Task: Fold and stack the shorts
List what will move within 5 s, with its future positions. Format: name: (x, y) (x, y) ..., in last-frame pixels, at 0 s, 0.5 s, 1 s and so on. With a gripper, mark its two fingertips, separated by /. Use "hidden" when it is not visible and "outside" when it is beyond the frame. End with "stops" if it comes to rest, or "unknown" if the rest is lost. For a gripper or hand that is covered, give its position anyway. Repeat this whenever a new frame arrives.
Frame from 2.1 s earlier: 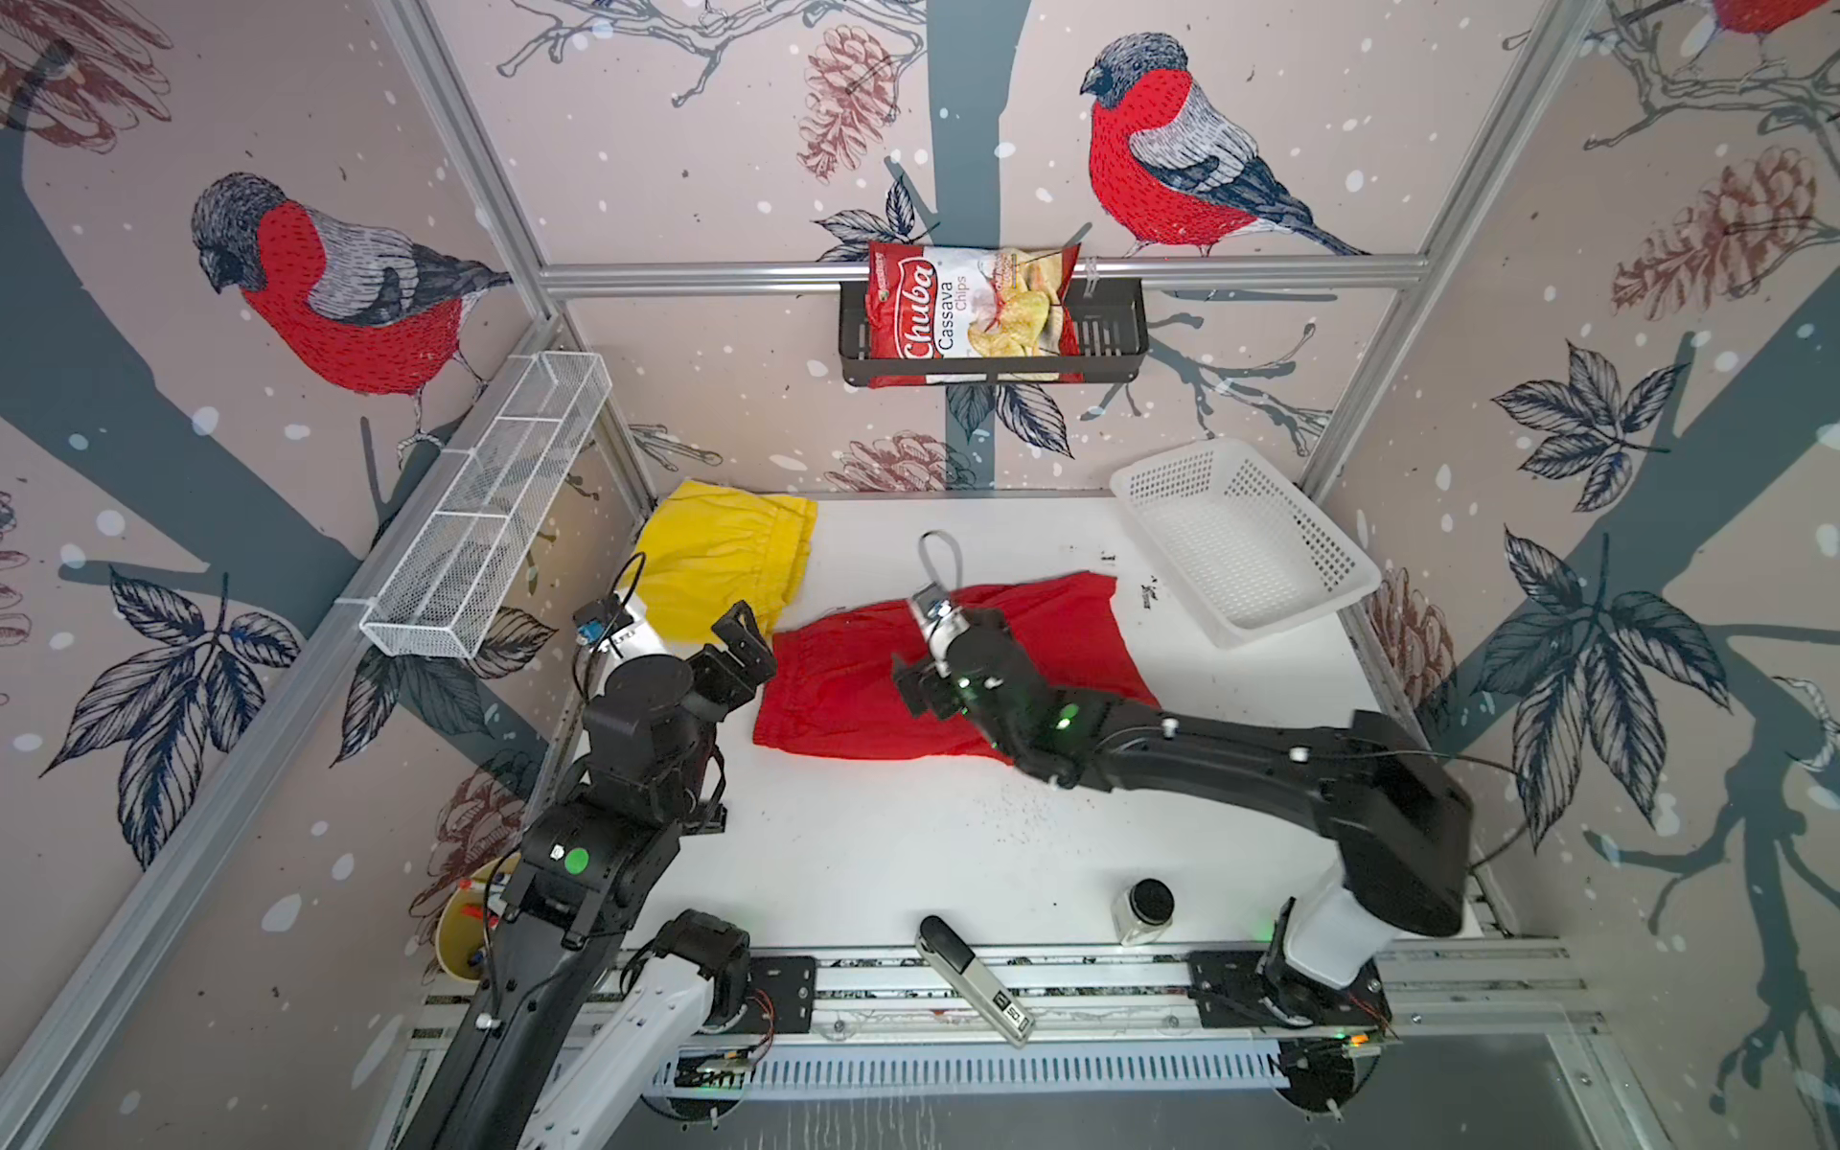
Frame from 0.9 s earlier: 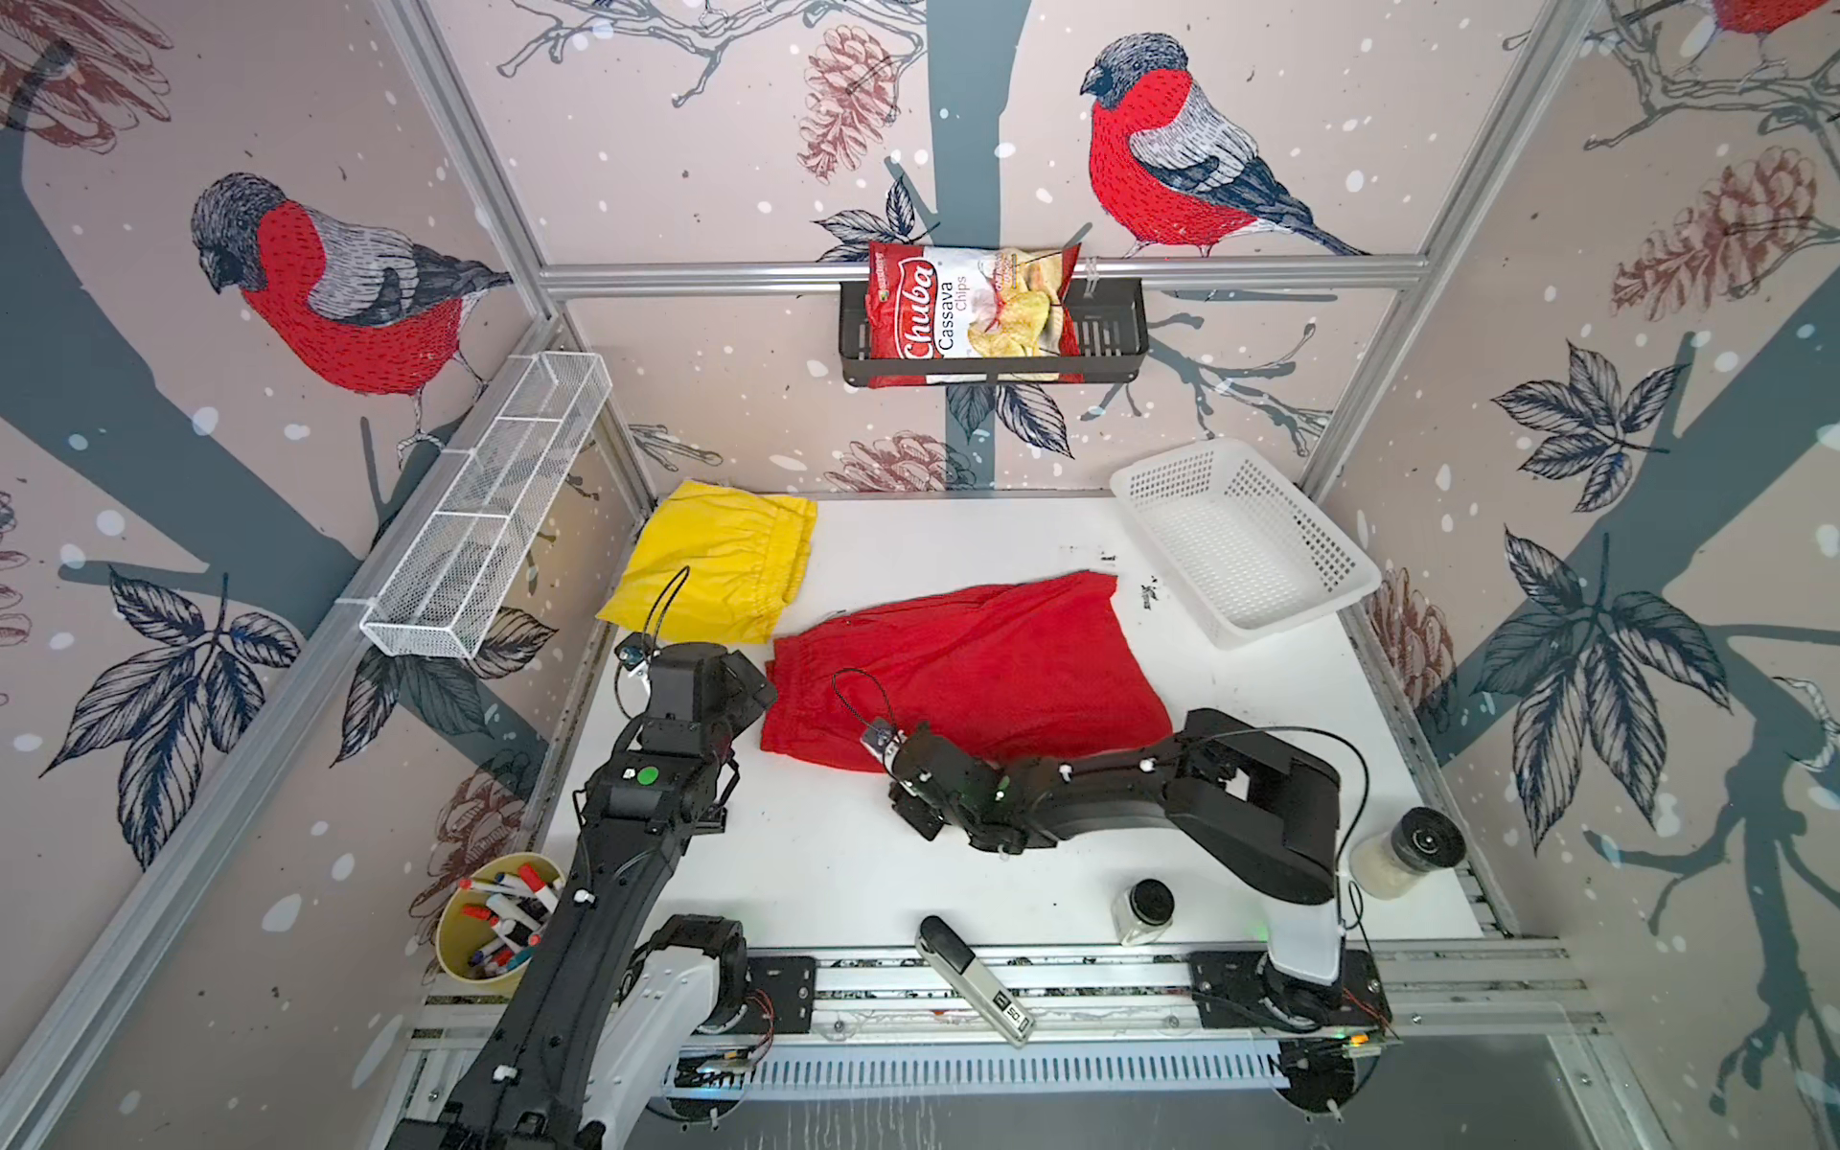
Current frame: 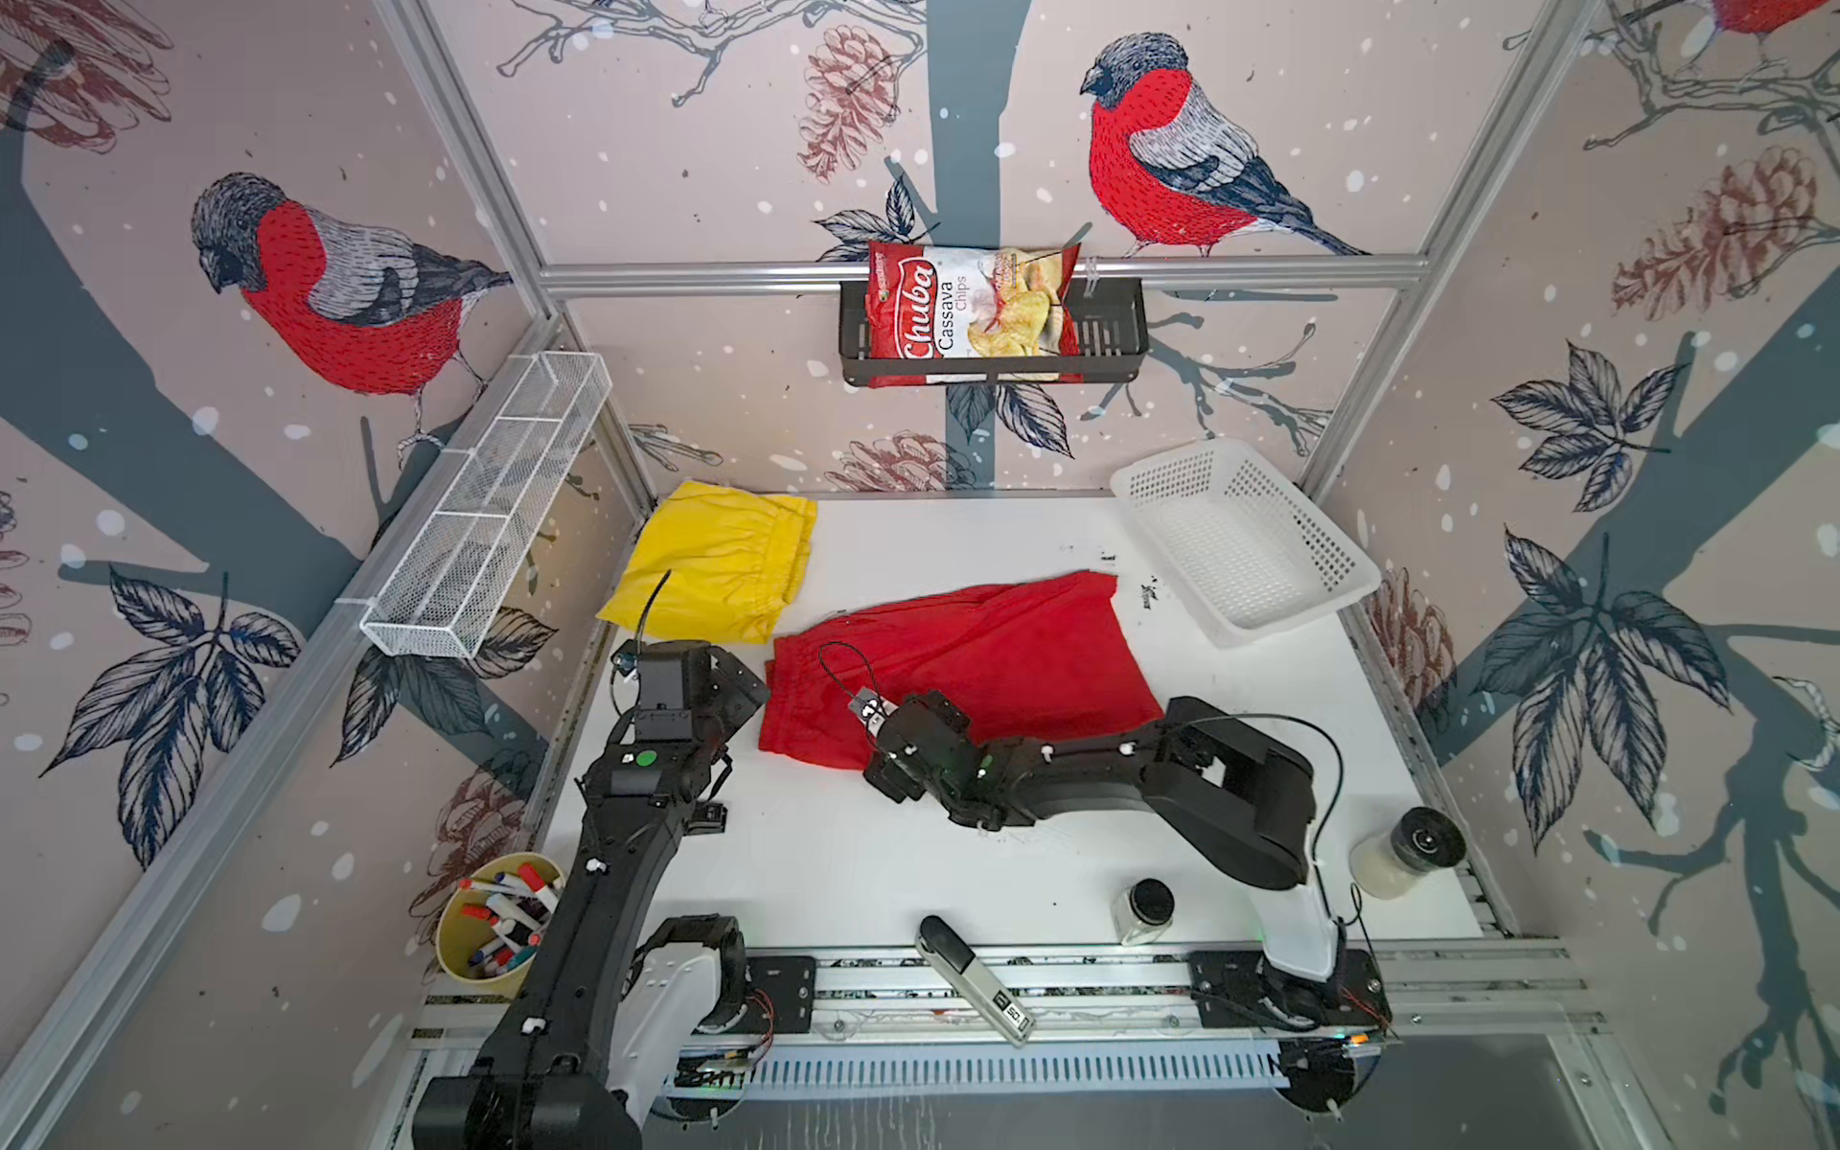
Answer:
red shorts: (969, 676) (986, 667) (999, 666) (1012, 664) (1017, 664) (1020, 664) (1021, 671) (998, 674) (971, 675) (943, 676) (938, 713)
robot's left gripper: (694, 724)/(746, 672) (700, 734)/(749, 683) (723, 742)/(772, 690) (747, 756)/(792, 704) (802, 742)/(835, 692) (817, 735)/(849, 686) (829, 726)/(858, 675) (842, 720)/(845, 713) (810, 683)/(814, 677) (793, 637)/(798, 632) (785, 656)/(792, 651)
robot's right gripper: (874, 755)/(917, 702) (914, 742)/(918, 737) (863, 773)/(909, 710) (834, 768)/(854, 733) (847, 763)/(854, 753) (850, 727)/(856, 720) (835, 756)/(842, 748) (823, 775)/(847, 746) (931, 699)/(964, 682) (911, 757)/(914, 756) (923, 674)/(926, 674)

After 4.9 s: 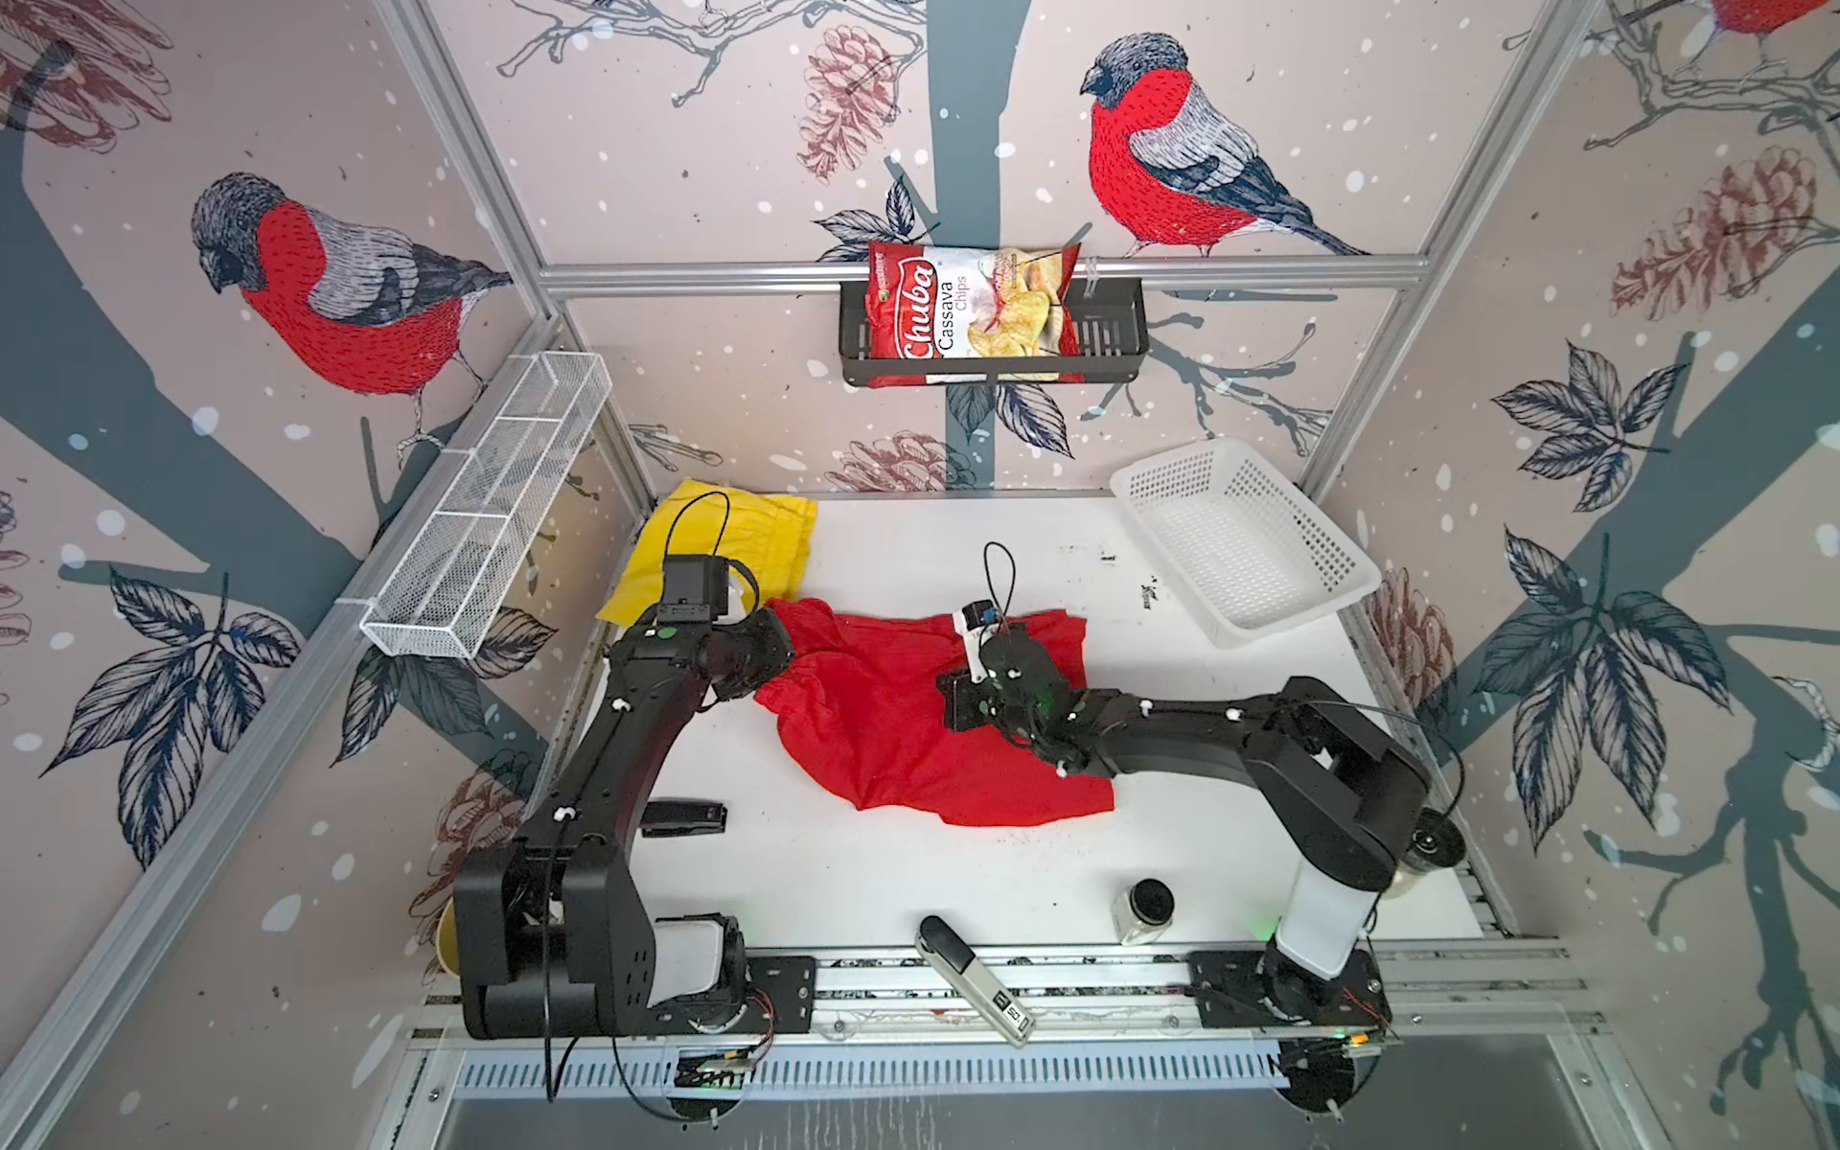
red shorts: (940, 713) (931, 713) (926, 684) (927, 676) (928, 668) (937, 664) (948, 662) (955, 664) (955, 670) stops
robot's left gripper: (786, 654)/(792, 649) (783, 654)/(790, 650) (791, 682)/(799, 679) (760, 630)/(768, 628) (817, 591)/(826, 590) (922, 602)/(930, 603) (957, 621)/(964, 621) (976, 644)/(1023, 647) (982, 558)/(1028, 552) (847, 673)/(887, 665) (852, 713)/(887, 702)
robot's right gripper: (934, 683)/(936, 682) (879, 667)/(882, 666) (865, 632)/(874, 632) (959, 671)/(974, 670) (1036, 730)/(1046, 730) (1030, 731)/(1037, 731) (1028, 732)/(1035, 733) (1028, 735)/(1034, 735) (1072, 738)/(1084, 740) (963, 643)/(979, 643) (991, 683)/(1005, 684)

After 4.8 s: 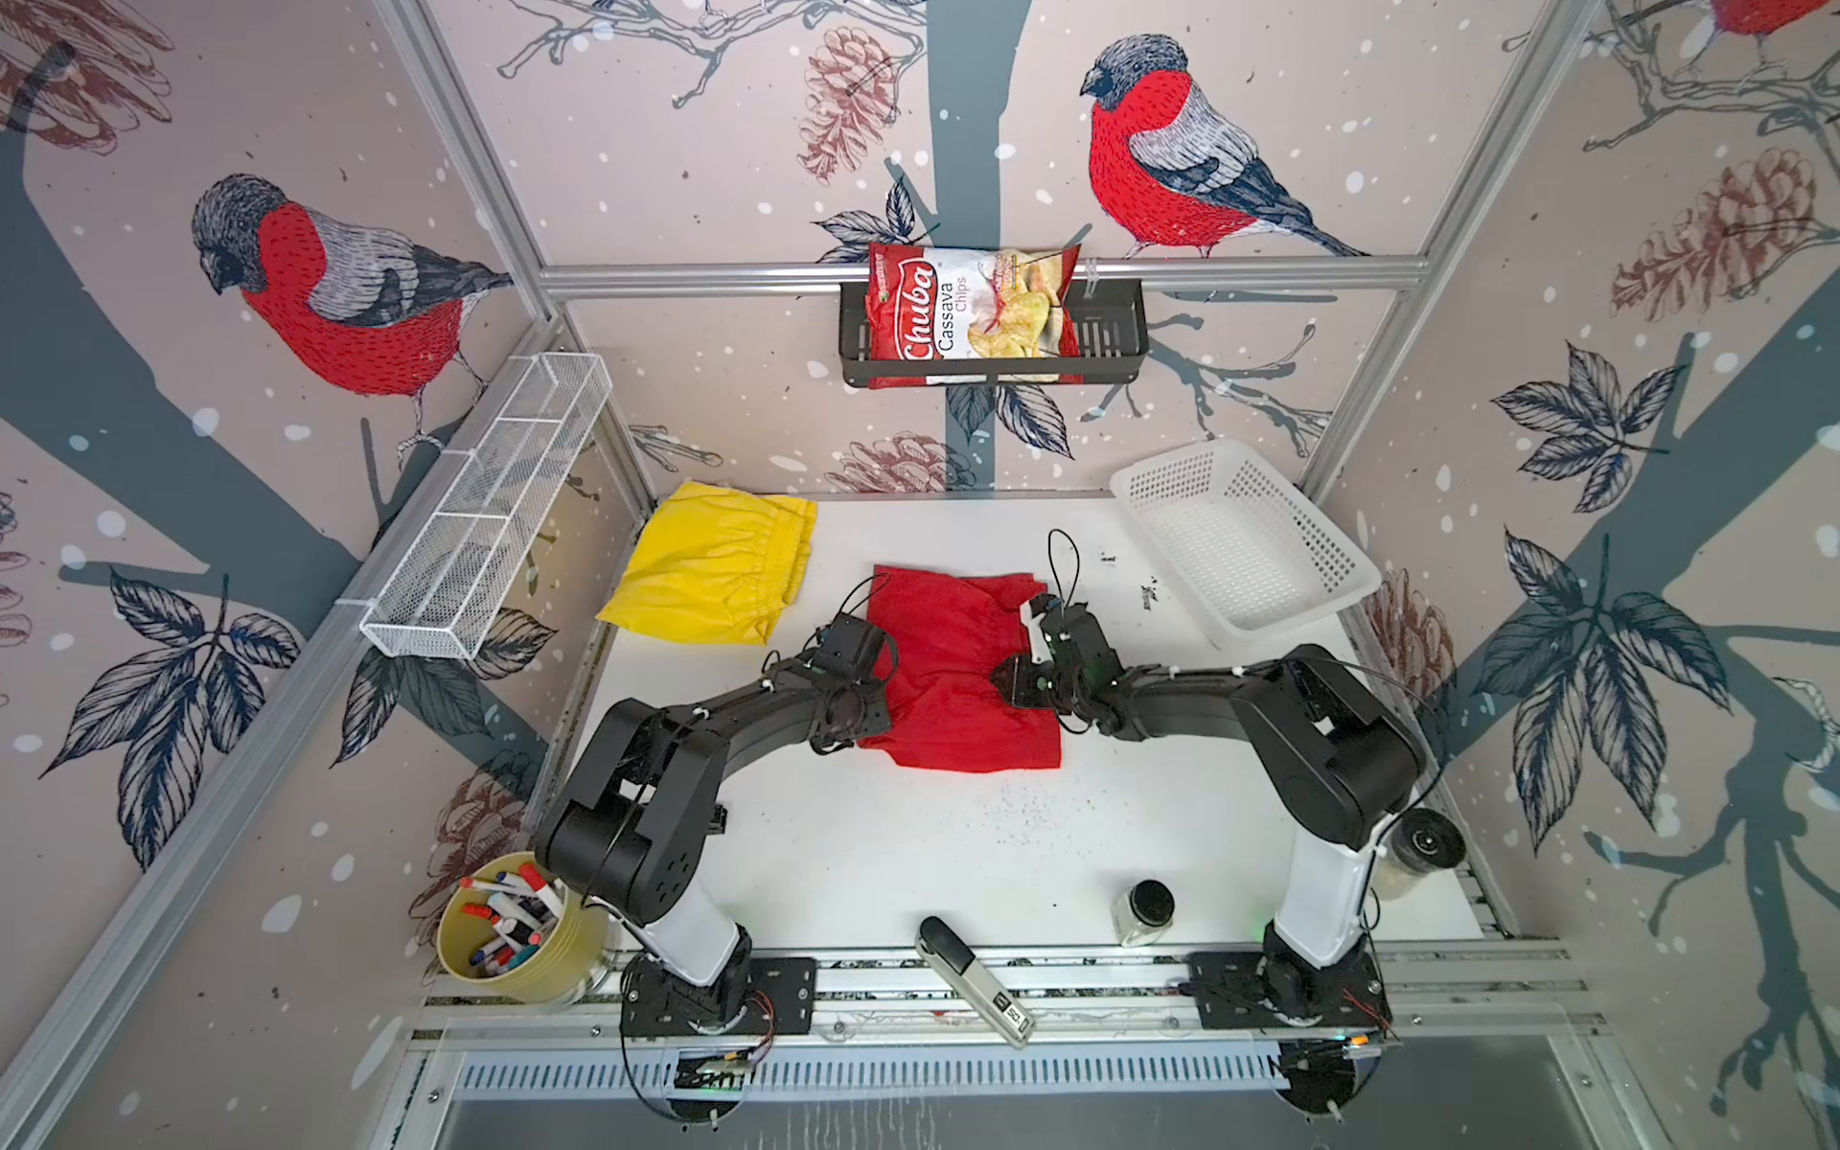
red shorts: (960, 673) (975, 679) (989, 681) (1002, 666) (1018, 659) (1021, 658) (1020, 657) (1009, 629) (893, 580) (836, 571) (778, 562)
robot's left gripper: (842, 721)/(880, 710) (872, 721)/(898, 713) (899, 742)/(919, 736) (929, 743)/(932, 743) (945, 735)/(964, 730) (865, 748)/(909, 731) (926, 716)/(963, 698) (940, 641)/(942, 640) (832, 535)/(834, 534) (757, 497)/(759, 497) (749, 470)/(752, 469)
robot's right gripper: (991, 677)/(1006, 678) (985, 622)/(1009, 622) (882, 602)/(934, 583) (909, 592)/(914, 590) (912, 564)/(952, 554) (1011, 539)/(1074, 534) (1118, 616)/(1181, 628) (1126, 634)/(1185, 649) (1113, 646)/(1167, 661) (1103, 655)/(1155, 671) (1099, 658)/(1150, 673)

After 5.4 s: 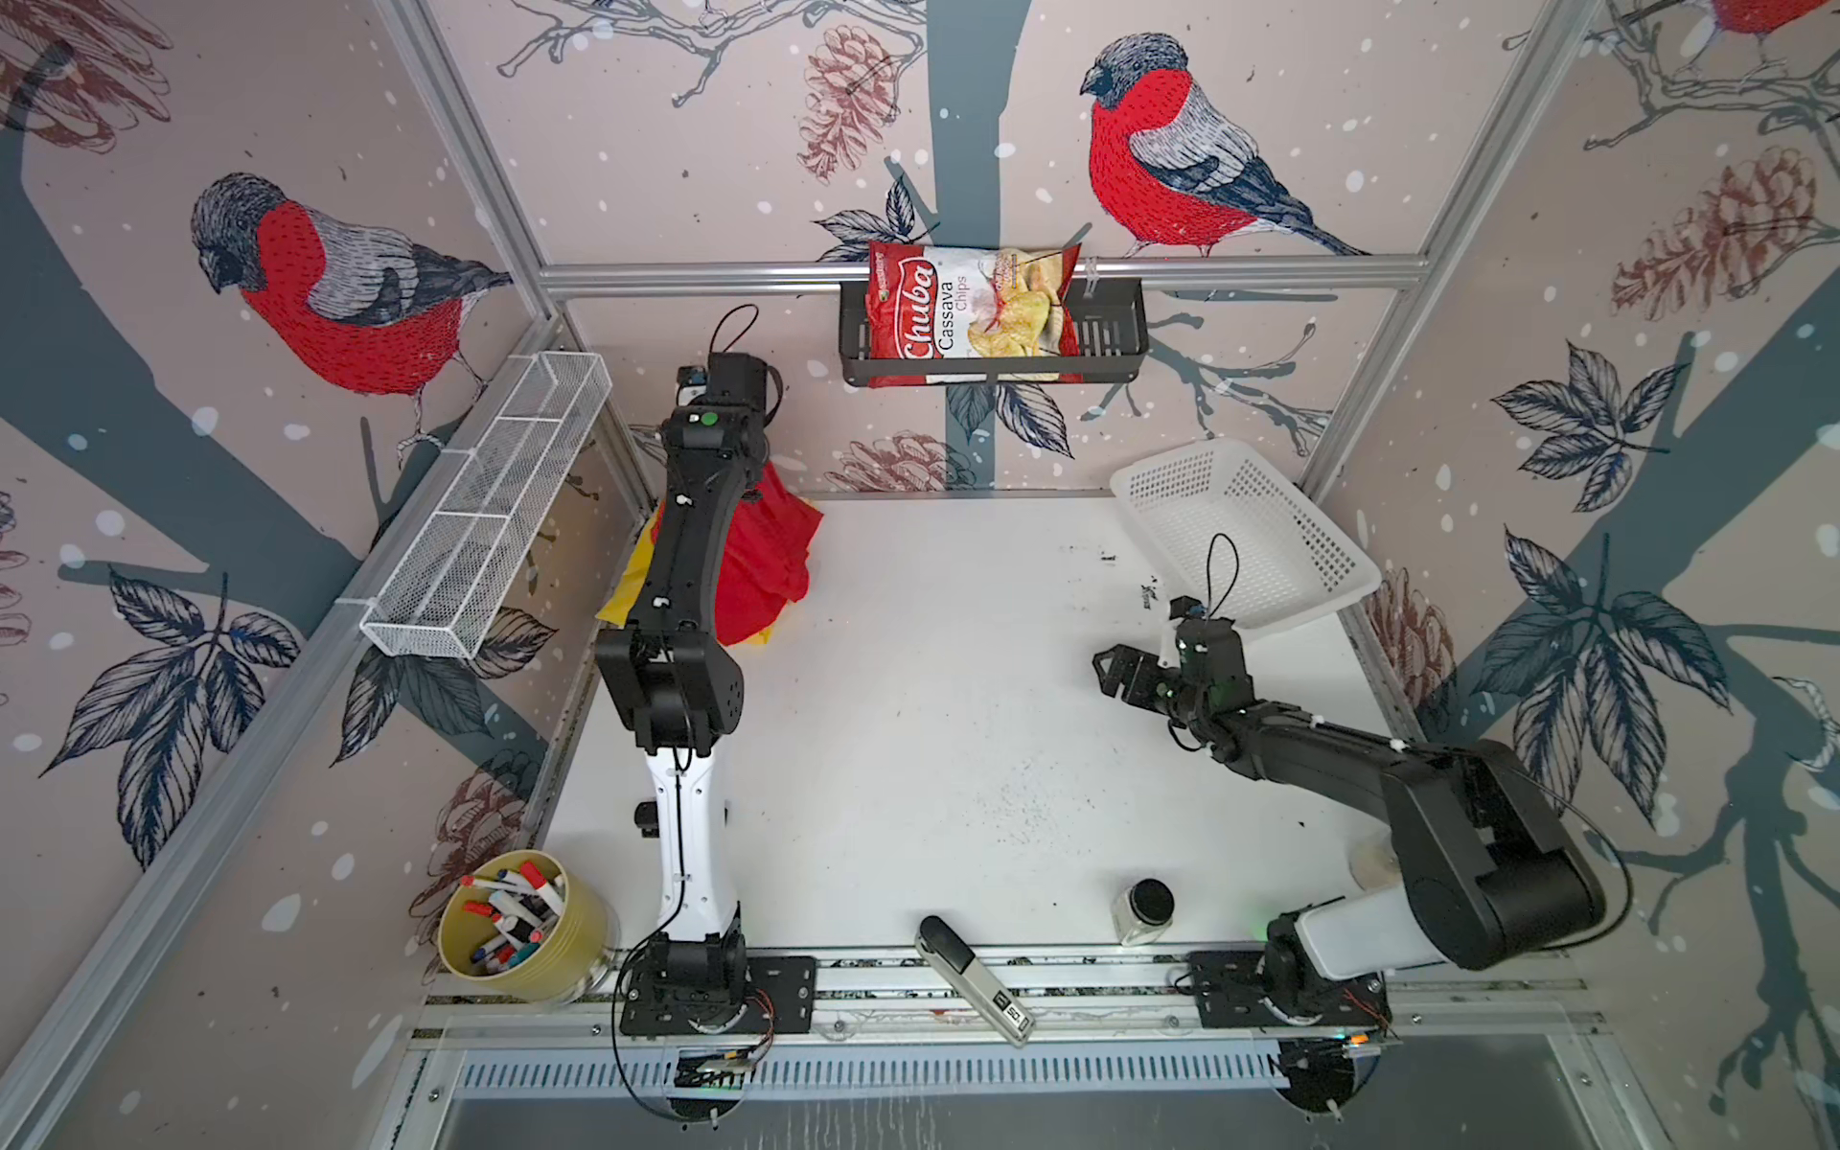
red shorts: (736, 555) (719, 568) (706, 575) stops
robot's left gripper: (694, 471)/(696, 471) (604, 538)/(645, 528) (684, 558)/(727, 550) (701, 570)/(776, 537) (672, 629)/(747, 598) (664, 672)/(737, 639) (649, 735)/(720, 696) (645, 702)/(713, 661) (689, 657)/(762, 641) stops
robot's right gripper: (1095, 660)/(1145, 675) (1094, 661)/(1144, 677) (1088, 658)/(1139, 672) (1173, 620)/(1233, 642) (1274, 616)/(1342, 650) (1231, 655)/(1307, 678) (1224, 695)/(1302, 717) (1219, 663)/(1293, 685) (1248, 655)/(1322, 683) (1224, 633)/(1295, 646) (1216, 637)/(1288, 650)

